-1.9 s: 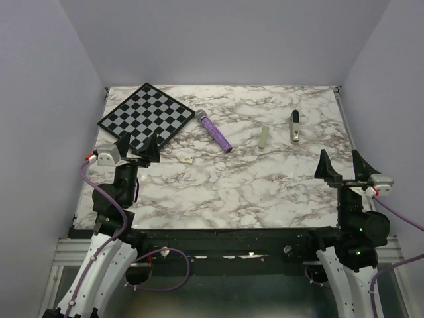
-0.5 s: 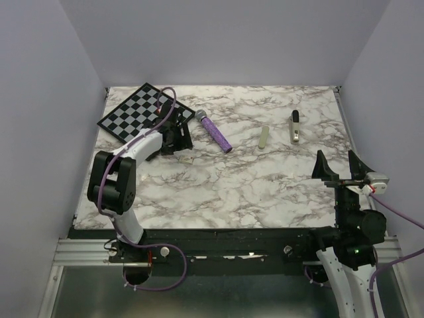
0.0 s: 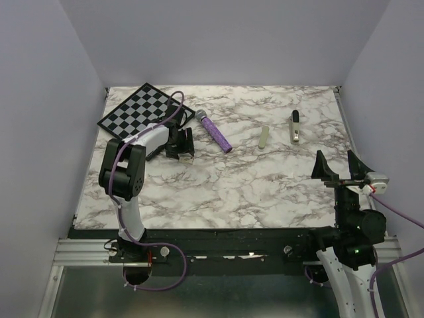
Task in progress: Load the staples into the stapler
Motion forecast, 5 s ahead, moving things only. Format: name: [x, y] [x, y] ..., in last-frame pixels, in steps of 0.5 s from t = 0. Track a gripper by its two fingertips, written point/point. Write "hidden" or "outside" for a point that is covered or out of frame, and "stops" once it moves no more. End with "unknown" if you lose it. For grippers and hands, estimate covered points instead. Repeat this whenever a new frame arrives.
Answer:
cream staple box sleeve: [186, 160] [190, 161] [202, 167] [206, 169] [209, 170] [211, 171] [223, 176] stops
robot's left gripper: [179, 158]/[194, 155] [185, 158]/[197, 157] [197, 167]/[209, 166] [201, 169]/[212, 167] [199, 169]/[208, 166] [204, 167]/[211, 166] [216, 174]/[221, 173] [218, 178]/[225, 177] [217, 180]/[223, 178] [218, 180]/[224, 178] [211, 181]/[215, 180]
robot's right gripper: [320, 150]/[348, 149] [310, 153]/[336, 148] [268, 162]/[283, 155] [247, 172]/[258, 171] [231, 167]/[242, 169] [229, 168]/[240, 170] [228, 172]/[237, 174] [228, 173]/[235, 174] [229, 175]/[233, 175] stops

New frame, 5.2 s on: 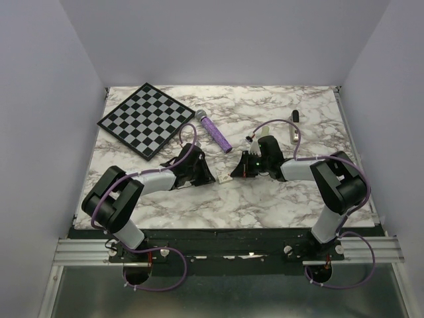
cream staple box sleeve: [225, 178] [225, 178] [225, 178] [225, 179] [225, 180] [225, 180] [224, 180] [222, 182] [219, 184] stops
robot's right gripper: [231, 175]/[231, 175] [231, 175]/[231, 175] [231, 175]/[231, 175] [231, 175]/[231, 175] [230, 177]/[231, 177] [229, 177]/[230, 177] [230, 178]/[230, 178] [231, 179]/[231, 179] [230, 180]/[234, 180] [224, 180]/[229, 181] [223, 182]/[225, 183]

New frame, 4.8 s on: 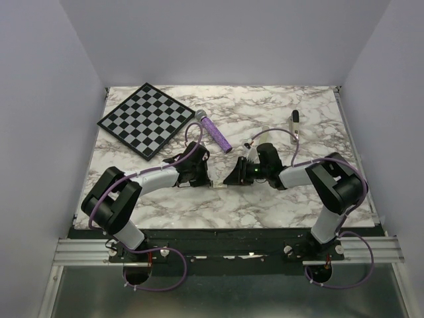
cream staple box sleeve: [220, 185] [221, 185] [222, 185] [226, 185] [231, 180] [226, 170] stops
robot's left gripper: [211, 184]/[211, 184] [211, 183]/[211, 183] [211, 184]/[211, 184] [208, 185]/[208, 185] [205, 186]/[205, 186] [202, 187]/[203, 187] [194, 179]/[205, 178] [164, 155]/[187, 152] [149, 153]/[173, 154] [153, 153]/[176, 155] [159, 154]/[182, 157]
robot's right gripper: [224, 182]/[227, 183] [224, 183]/[224, 183] [226, 183]/[226, 183] [230, 182]/[230, 182] [236, 178]/[236, 178] [231, 168]/[231, 168] [233, 165]/[242, 166] [249, 133]/[269, 134] [255, 129]/[274, 132] [260, 131]/[273, 133] [264, 134]/[269, 135]

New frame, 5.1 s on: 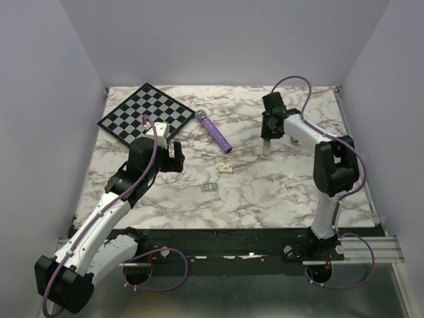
small beige stapler: [266, 145] [254, 144] [240, 159] [238, 164] [236, 166] [234, 168] [230, 164] [230, 160] [236, 156] [231, 172] [231, 175]
robot's left gripper: [162, 153]/[184, 156] [185, 148]/[201, 161] [210, 146]/[217, 171] [229, 153]/[230, 173] [231, 158]/[232, 173] [230, 162]/[230, 170] [208, 160]/[210, 168] [198, 157]/[198, 157] [182, 145]/[193, 158] [215, 151]/[221, 171] [229, 166]/[231, 180]
robot's right gripper: [264, 137]/[270, 137] [249, 134]/[254, 131] [239, 156]/[240, 149] [237, 166]/[236, 158] [236, 166]/[235, 158] [235, 167]/[234, 158] [246, 164]/[247, 155] [266, 159]/[268, 150] [255, 155]/[258, 147] [243, 170]/[244, 163] [242, 173]/[243, 165]

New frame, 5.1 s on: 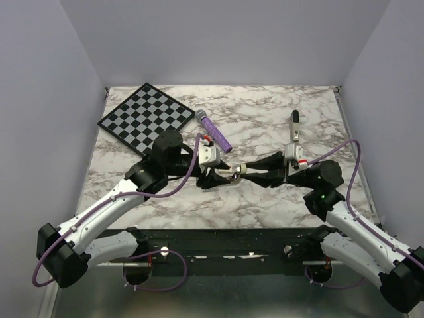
small beige stapler: [231, 176] [231, 175] [231, 175] [222, 174] [199, 171] hidden hidden hidden hidden [188, 170] [188, 170]
robot's left gripper: [230, 168]/[231, 181] [234, 172]/[234, 180] [235, 178]/[235, 179] [232, 171]/[232, 172] [207, 153]/[208, 153] [186, 163]/[187, 163] [186, 165]/[186, 165] [187, 164]/[188, 164] [180, 164]/[193, 160] [168, 150]/[188, 142] [159, 134]/[184, 140]
robot's right gripper: [242, 173]/[242, 165] [241, 174]/[242, 166] [241, 174]/[242, 166] [245, 173]/[252, 149] [256, 154]/[274, 140] [260, 152]/[279, 143] [259, 153]/[278, 144] [258, 154]/[277, 145] [258, 155]/[277, 147] [256, 148]/[277, 145] [280, 119]/[301, 123]

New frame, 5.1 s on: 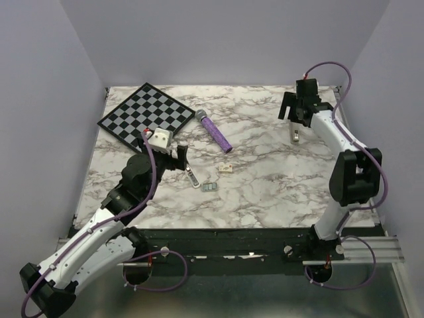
black and grey stapler: [295, 127] [295, 127] [295, 129] [282, 138] [252, 147] [243, 169] [243, 172] [243, 172] [245, 172] [254, 168] [260, 166]
robot's left gripper: [161, 138]/[186, 145] [164, 139]/[188, 149] [168, 140]/[191, 151] [177, 142]/[198, 156] [199, 151]/[213, 170] [226, 152]/[232, 176] [236, 156]/[239, 177] [230, 166]/[232, 175] [212, 175]/[216, 181] [216, 176]/[219, 181] [211, 175]/[219, 181]
robot's right gripper: [284, 116]/[304, 121] [290, 115]/[304, 116] [293, 117]/[299, 117] [282, 121]/[288, 119] [249, 143]/[252, 136] [245, 167]/[245, 159] [245, 170]/[245, 161] [248, 170]/[248, 161] [263, 165]/[265, 156] [269, 154]/[271, 146] [276, 143]/[278, 135]

